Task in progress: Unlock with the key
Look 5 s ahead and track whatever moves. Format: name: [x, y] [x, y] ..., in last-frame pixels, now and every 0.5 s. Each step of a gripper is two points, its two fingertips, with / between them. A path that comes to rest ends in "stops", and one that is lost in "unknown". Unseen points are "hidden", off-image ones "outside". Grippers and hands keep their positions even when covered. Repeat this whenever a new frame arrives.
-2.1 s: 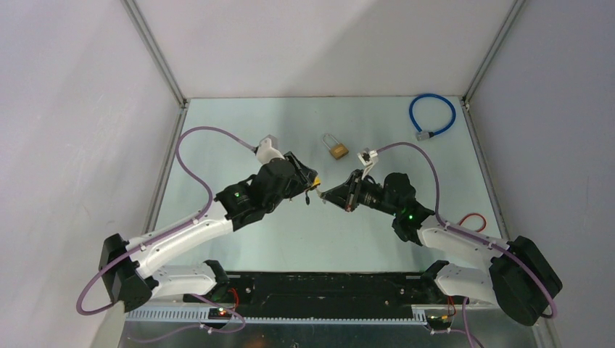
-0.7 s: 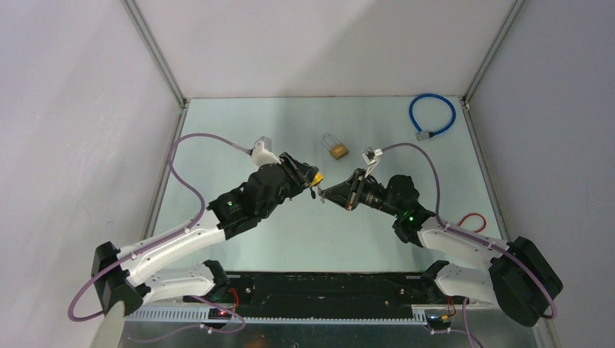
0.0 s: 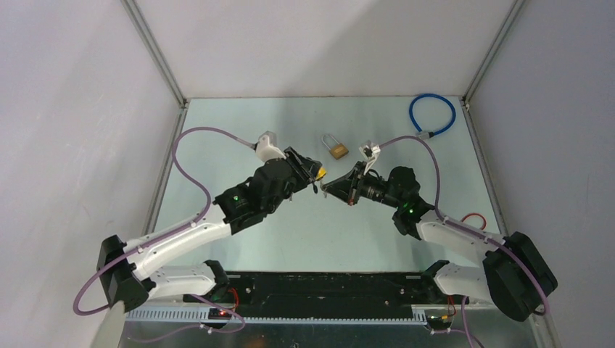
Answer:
small silver keys on a ring: [324, 188] [331, 182] [336, 175] [335, 177] [333, 180] [334, 177] [332, 179] [332, 177] stops
robot's right gripper: [323, 185]/[323, 185] [330, 176]/[330, 176] [335, 161]/[335, 161] [338, 166]/[338, 166] [333, 168]/[333, 168] stops

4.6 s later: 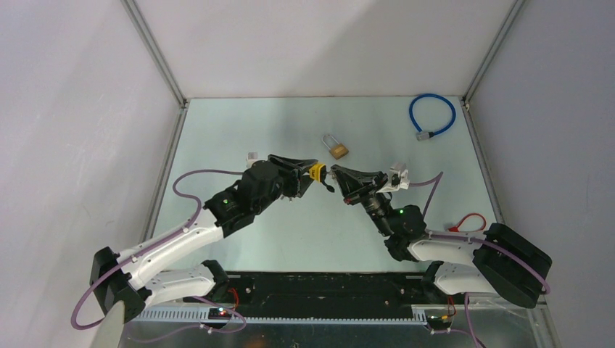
yellow padlock: [312, 170] [311, 170] [308, 169] [306, 164] [304, 161] [306, 158] [307, 157] [309, 163] [309, 168] stops
small silver keys on a ring: [332, 176] [328, 174] [325, 173] [323, 169] [321, 167] [321, 166] [322, 165] [324, 173] [324, 179] stops
robot's left gripper: [314, 173]/[315, 162] [314, 172]/[315, 160] [311, 171]/[310, 160] [309, 165]/[308, 154] [308, 163]/[308, 151] [309, 160]/[310, 149] [309, 160]/[310, 149] [310, 166]/[313, 156] [309, 170]/[313, 160] stops
robot's right gripper: [333, 164]/[333, 164] [332, 163]/[332, 163] [326, 163]/[326, 163] [325, 159]/[325, 159] [323, 156]/[323, 156] [321, 157]/[321, 157] [320, 156]/[320, 156] [323, 167]/[334, 159] [330, 178]/[336, 174] [324, 181]/[327, 178] [320, 178]/[323, 176]

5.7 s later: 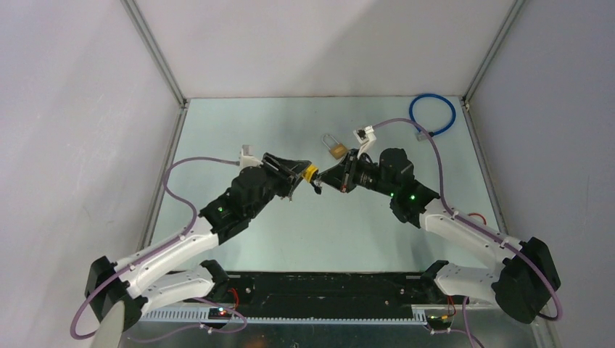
yellow padlock: [307, 170] [302, 174] [302, 178] [304, 187] [307, 207] [312, 216] [313, 220] [311, 217] hidden hidden hidden
small silver keys on a ring: [318, 182] [315, 185] [312, 192] [303, 205] [297, 224] [300, 231] [305, 233] [307, 232] hidden hidden [230, 189]
robot's left gripper: [304, 170]/[308, 162] [301, 174]/[304, 167] [297, 174]/[301, 169] [299, 184]/[309, 189] [307, 200]/[312, 212] [317, 214]/[317, 228] [318, 216]/[318, 230] [310, 200]/[313, 213] [304, 175]/[313, 185] [274, 165]/[285, 172] [221, 173]/[233, 175]
robot's right gripper: [318, 175]/[318, 175] [313, 181]/[313, 181] [323, 176]/[328, 182] [332, 192]/[343, 182] [327, 212]/[328, 187] [326, 221]/[319, 195] [322, 223]/[318, 211] [318, 203]/[318, 203] [321, 187]/[321, 187] [331, 179]/[341, 173] [356, 181]/[371, 178]

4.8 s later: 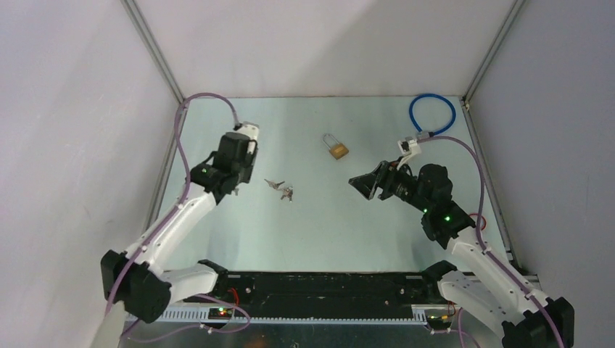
small silver keys on a ring: [236, 190] [216, 186] [215, 183] [213, 181] [212, 179] [211, 179] [211, 179] [211, 179] [211, 179] hidden hidden
brass padlock: [336, 147] [336, 147] [336, 147] [336, 147] [336, 147] [336, 147] [338, 164] [335, 194] [330, 212] stops
robot's left gripper: [232, 166]/[244, 169] [209, 170]/[220, 170] [196, 156]/[221, 157] [182, 130]/[213, 120] [195, 159]/[225, 151] [196, 157]/[227, 151] [195, 157]/[226, 151] [197, 157]/[228, 151] [203, 158]/[233, 153] [233, 165]/[260, 166] [259, 172]/[272, 176]
robot's right gripper: [350, 179]/[364, 175] [369, 184]/[385, 183] [380, 185]/[398, 187] [380, 179]/[402, 183] [351, 151]/[374, 149] [325, 152]/[346, 145] [334, 156]/[342, 153] [334, 204]/[347, 200] [318, 219]/[340, 210] [338, 196]/[362, 189] [356, 204]/[379, 199]

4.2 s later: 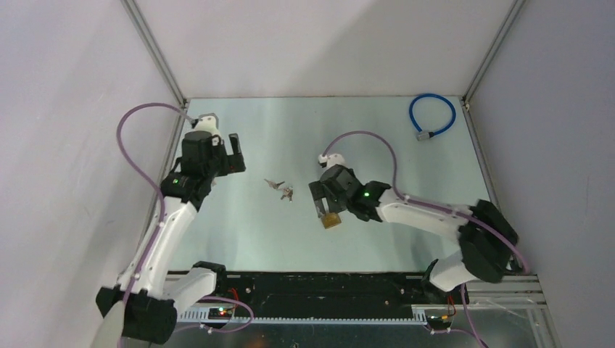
long silver keys on a ring: [275, 184] [275, 184] [275, 184] [274, 185] [273, 190] [278, 187] [294, 195] [306, 194] [318, 194] [323, 197] [327, 199]
robot's left gripper: [213, 161]/[241, 157] [251, 165]/[269, 168] [267, 177]/[278, 180] [271, 189]/[277, 190] [273, 194]/[273, 194] [280, 184]/[280, 184] [289, 192]/[289, 192] [307, 193]/[307, 193] [319, 198]/[319, 198] [325, 204]/[325, 204] [320, 197]/[327, 203]
robot's right gripper: [319, 206]/[342, 197] [352, 203]/[376, 198] [358, 205]/[381, 201] [358, 206]/[380, 202] [358, 205]/[380, 201] [359, 204]/[381, 202] [358, 196]/[378, 196] [334, 188]/[347, 189] [321, 186]/[328, 187] [319, 187]/[321, 187] [325, 186]/[325, 186]

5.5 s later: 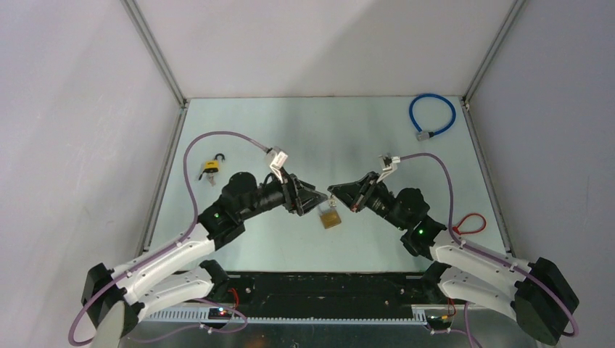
long silver keys on a ring: [332, 198] [332, 196] [332, 194] [332, 194] [332, 193] [322, 190] [296, 194] [279, 198] [277, 199] [276, 202] [284, 206]
robot's left gripper: [316, 187]/[326, 195] [323, 179]/[329, 186] [329, 183]/[333, 187] [333, 185]/[334, 187] [335, 188]/[335, 188] [323, 188]/[323, 188] [289, 194]/[289, 194] [278, 198]/[278, 198] [276, 199]/[276, 199] [275, 199]/[275, 199] [283, 204]/[283, 204]
robot's right gripper: [329, 187]/[329, 187] [332, 176]/[332, 176] [332, 174]/[332, 174] [332, 173]/[332, 173] [333, 173]/[333, 173] [336, 175]/[341, 170] [331, 185]/[353, 183] [324, 215]/[347, 206] [320, 219]/[340, 210] [321, 217]/[335, 212] [325, 200]/[341, 199]

